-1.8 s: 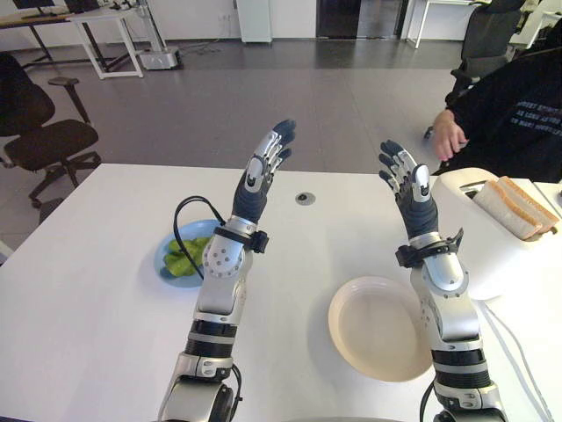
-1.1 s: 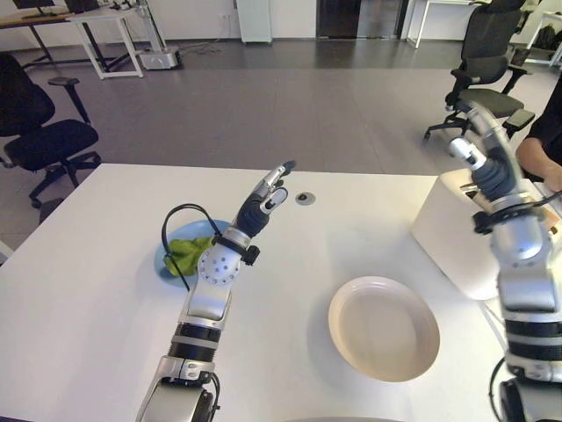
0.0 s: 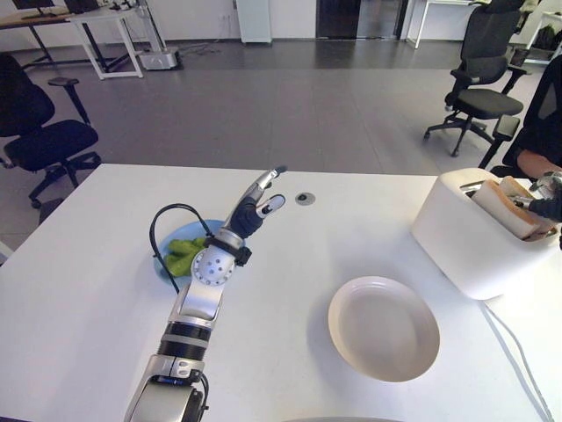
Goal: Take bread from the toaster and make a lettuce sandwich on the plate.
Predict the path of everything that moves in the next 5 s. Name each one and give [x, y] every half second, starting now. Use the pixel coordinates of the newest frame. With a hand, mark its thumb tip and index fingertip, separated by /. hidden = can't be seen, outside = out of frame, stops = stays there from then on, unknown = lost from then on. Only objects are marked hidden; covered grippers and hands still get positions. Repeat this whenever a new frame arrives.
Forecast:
white bread slice: [528, 209] [488, 173] [435, 204] [394, 321] [383, 331] stops
green lettuce leaf: [197, 255] [197, 255] [197, 255] [197, 255] [197, 255] [197, 255] [196, 255] [206, 234] [312, 253] [388, 313] [391, 311]
left robot hand: [284, 199]/[286, 168] [284, 200]/[288, 170] [284, 200]/[290, 172] [285, 200]/[290, 172] [283, 195]/[286, 166] [247, 220]/[235, 191] [216, 247]/[201, 225] [221, 232]/[220, 212] [321, 253]/[340, 223] [393, 309]/[414, 284] [398, 303]/[422, 281]
right robot hand: [511, 200]/[530, 188] [485, 160]/[499, 131] [434, 188]/[429, 153] [379, 302]/[357, 277] [382, 247]/[362, 229] [398, 202]/[378, 185] [408, 182]/[389, 164] [408, 182]/[389, 164] [419, 174]/[401, 157] [427, 168]/[410, 151] [423, 171]/[406, 154]

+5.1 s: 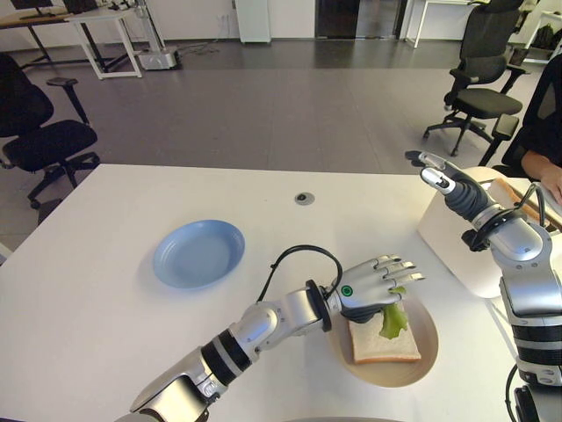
white bread slice: [382, 331] [383, 331] [384, 331] [384, 331] [384, 331] [384, 331] [384, 331] [385, 331] [388, 330] [391, 328] [398, 325]
white bread slice: [514, 212] [514, 212] [514, 212] [514, 212] [514, 212] [475, 235] [426, 264] [395, 285] [390, 296] [385, 306] [388, 310]
green lettuce leaf: [392, 309] [386, 327] [382, 323] [379, 320] [378, 319] [378, 319] [378, 319] [379, 318] [382, 316] [384, 314] [389, 311]
beige plate: [383, 333] [383, 333] [383, 333] [383, 333] [383, 333] [383, 333] [383, 333] [384, 333] [388, 331] [391, 329] [398, 326]
left robot hand: [400, 301]/[425, 278] [394, 322]/[410, 302] [403, 355]/[425, 299] [351, 257]/[356, 208] [328, 232]/[323, 193] [325, 235]/[319, 197] [325, 238]/[318, 200] [331, 258]/[332, 220] [346, 302]/[366, 268] [361, 347]/[400, 315] [381, 346]/[420, 326]
right robot hand: [421, 171]/[405, 155] [420, 172]/[405, 156] [420, 172]/[404, 156] [466, 157]/[492, 123] [478, 199]/[512, 171] [448, 227]/[465, 201] [411, 247]/[406, 222] [386, 264]/[368, 240] [379, 275]/[361, 254] [372, 286]/[354, 269] [373, 244]/[354, 233]

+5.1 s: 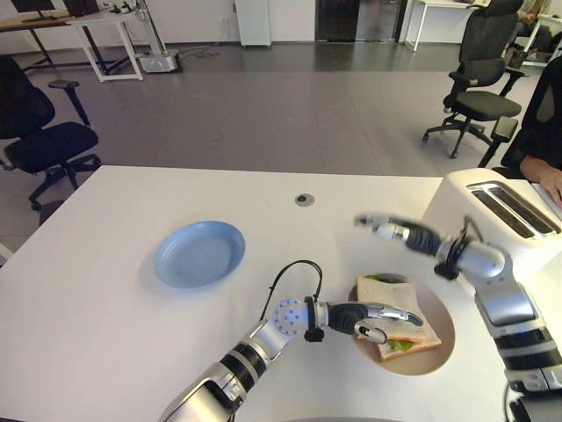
white bread slice: [400, 324] [355, 287] [355, 287] [349, 266] [343, 246] [339, 229] stops
white bread slice: [390, 309] [347, 273] [347, 273] [342, 256] [337, 239] [334, 225] stops
green lettuce leaf: [391, 310] [350, 275] [350, 275] [344, 257] [338, 239] [333, 225] stops
beige plate: [400, 324] [357, 287] [357, 287] [350, 266] [344, 246] [339, 229] stops
left robot hand: [385, 340]/[422, 324] [332, 289]/[368, 262] [336, 355]/[342, 352] [331, 300]/[339, 277] [325, 244]/[337, 202] [311, 196]/[328, 140] [266, 179]/[291, 129] [220, 162]/[255, 118] [219, 163]/[256, 119] [211, 161]/[249, 119] [211, 161]/[251, 120]
right robot hand: [375, 229]/[355, 220] [406, 182]/[359, 181] [370, 345]/[364, 341] [368, 298]/[356, 286] [367, 251]/[347, 231] [371, 209]/[346, 181] [402, 183]/[373, 152] [433, 158]/[400, 123] [421, 164]/[390, 128] [433, 160]/[400, 125] [431, 159]/[397, 124]
human hand: [551, 193]/[560, 207] [552, 189]/[560, 199] outside outside outside outside outside outside outside [558, 160]/[559, 178] [556, 170]/[560, 185]

